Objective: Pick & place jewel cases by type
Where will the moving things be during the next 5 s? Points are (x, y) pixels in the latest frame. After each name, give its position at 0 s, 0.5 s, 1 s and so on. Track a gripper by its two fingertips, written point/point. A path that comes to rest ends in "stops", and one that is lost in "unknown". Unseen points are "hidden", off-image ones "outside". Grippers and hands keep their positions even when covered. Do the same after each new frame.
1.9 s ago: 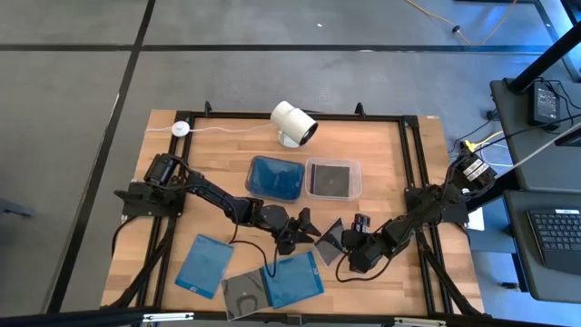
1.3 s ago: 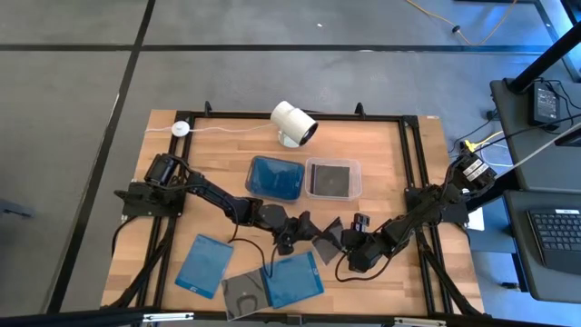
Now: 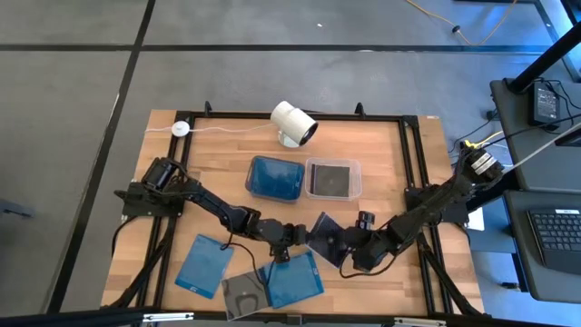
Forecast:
black CD jewel case: (329, 240) (333, 194) (332, 176) (332, 171) (333, 174) (334, 177) (338, 198) (342, 220) (343, 225) stops
robot's left gripper: (315, 237)/(314, 237) (316, 199)/(315, 199) (316, 172)/(315, 173) (319, 175)/(318, 175) (315, 170)/(314, 171) (319, 177)/(318, 177) (323, 210)/(322, 210) (325, 222)/(324, 221) stops
robot's right gripper: (346, 251)/(349, 234) (352, 239)/(357, 223) (350, 236)/(356, 221) (349, 233)/(354, 218) (348, 233)/(354, 217) (359, 201)/(370, 190) (366, 200)/(366, 186) (346, 200)/(346, 187) (338, 205)/(337, 192) (337, 206)/(335, 195) (338, 205)/(337, 202)

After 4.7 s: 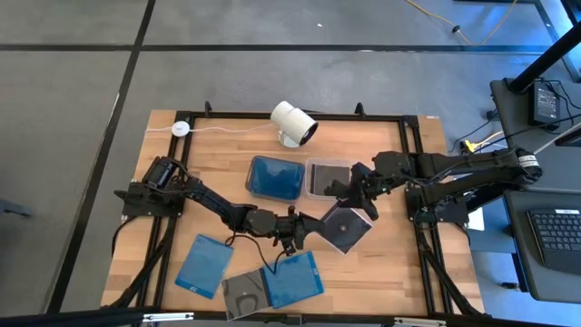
black CD jewel case: (343, 227) (343, 226) (344, 226) (344, 225) (340, 178) (340, 173) (340, 179) (337, 180) stops
robot's left gripper: (325, 223)/(324, 222) (325, 225)/(324, 224) (325, 226)/(323, 224) (316, 203)/(314, 204) (298, 193)/(298, 200) (287, 208)/(285, 216) (284, 218)/(283, 226) (285, 217)/(283, 226) (285, 217)/(283, 225) (277, 227)/(274, 236) (272, 239)/(269, 247)
robot's right gripper: (338, 207)/(336, 200) (338, 205)/(337, 203) (338, 206)/(338, 204) (340, 205)/(340, 203) (341, 164)/(341, 162) (328, 159)/(328, 157) (323, 168)/(323, 166) (320, 170)/(320, 168) (321, 167)/(322, 160) (306, 182)/(305, 173) (303, 246)/(298, 238)

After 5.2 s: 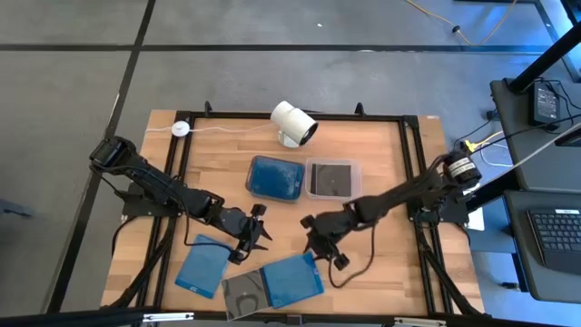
blue Blu-ray case: (292, 279) (292, 280) (289, 270) (288, 252) (288, 248) (288, 246) (288, 246) (287, 246) (284, 245) stops
robot's left gripper: (272, 240)/(268, 249) (272, 240)/(268, 249) (272, 240)/(269, 248) (267, 231)/(264, 239) (265, 233)/(262, 242) (267, 228)/(263, 236) (269, 221)/(265, 234) (267, 225)/(259, 233) (277, 227)/(269, 230) (282, 232)/(274, 236) (284, 230)/(278, 233)
robot's right gripper: (310, 261)/(304, 253) (309, 265)/(304, 257) (305, 253)/(301, 244) (300, 232)/(294, 227) (297, 245)/(292, 237) (312, 261)/(307, 253) (314, 261)/(311, 252) (315, 260)/(311, 252) (313, 260)/(310, 251) (309, 255)/(306, 247) (308, 253)/(306, 245)

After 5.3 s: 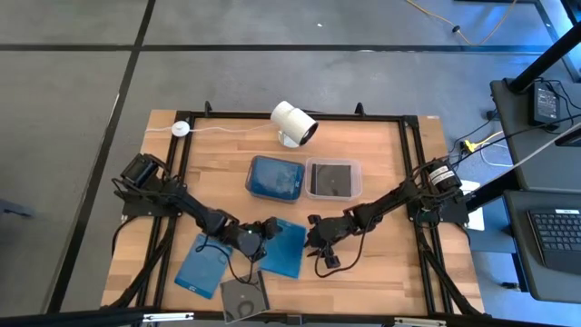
blue Blu-ray case: (282, 247) (287, 254) (290, 259) (290, 262) (290, 263) (292, 260) (294, 258) (295, 254) (295, 254) (296, 250) (303, 252)
robot's left gripper: (282, 230)/(280, 231) (288, 235)/(287, 234) (294, 243)/(293, 242) (295, 246)/(294, 245) (296, 247)/(295, 246) (297, 244)/(297, 243) (299, 242)/(299, 241) (300, 239)/(299, 238) (300, 240)/(299, 238) (299, 241)/(298, 239) (286, 219)/(285, 220)
robot's right gripper: (308, 256)/(305, 247) (311, 244)/(309, 235) (310, 229)/(307, 220) (300, 231)/(298, 224) (295, 230)/(293, 224) (292, 230)/(291, 223) (298, 236)/(297, 230) (300, 238)/(299, 234) (300, 237)/(300, 235) (302, 236)/(301, 234) (306, 235)/(305, 233)

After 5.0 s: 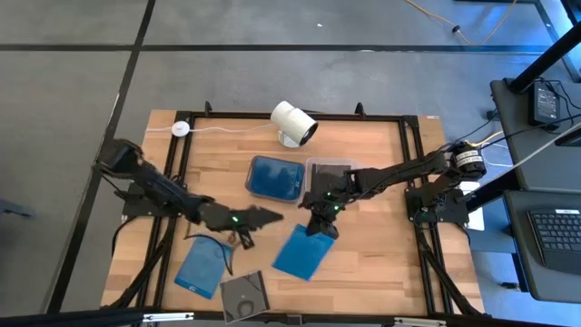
blue Blu-ray case: (303, 252) (281, 209) (281, 181) (279, 167) (274, 174) stops
robot's left gripper: (286, 219)/(285, 220) (258, 198)/(259, 205) (248, 195)/(250, 202) (243, 196)/(245, 203) (245, 204)/(246, 211) (246, 207)/(247, 215) (246, 211)/(247, 218) (247, 228)/(245, 235) (248, 224)/(247, 231) stops
robot's right gripper: (306, 235)/(305, 233) (294, 202)/(293, 199) (289, 176)/(289, 173) (301, 164)/(302, 162) (288, 170)/(289, 167) (289, 175)/(291, 171) (289, 175)/(293, 166) (292, 197)/(291, 184) (284, 248)/(279, 237) (266, 270)/(261, 259) (262, 288)/(255, 277)

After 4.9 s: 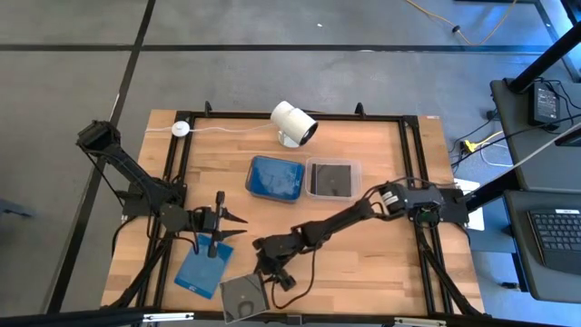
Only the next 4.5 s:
black CD jewel case: (245, 297) (246, 282) (260, 259) (266, 249) (271, 243) stops
robot's left gripper: (248, 223)/(247, 231) (248, 223)/(247, 231) (247, 226)/(246, 233) (244, 238)/(242, 245) (247, 229)/(247, 236) (248, 222)/(248, 237) (247, 225)/(246, 240) (249, 224)/(248, 236) (249, 225)/(248, 236) (251, 230)/(248, 241)
robot's right gripper: (262, 286)/(255, 276) (265, 272)/(260, 261) (282, 249)/(278, 238) (289, 240)/(286, 229) (290, 235)/(287, 224) (284, 237)/(281, 225) (294, 237)/(292, 224) (299, 249)/(297, 238) (298, 250)/(296, 239) (299, 242)/(300, 230)

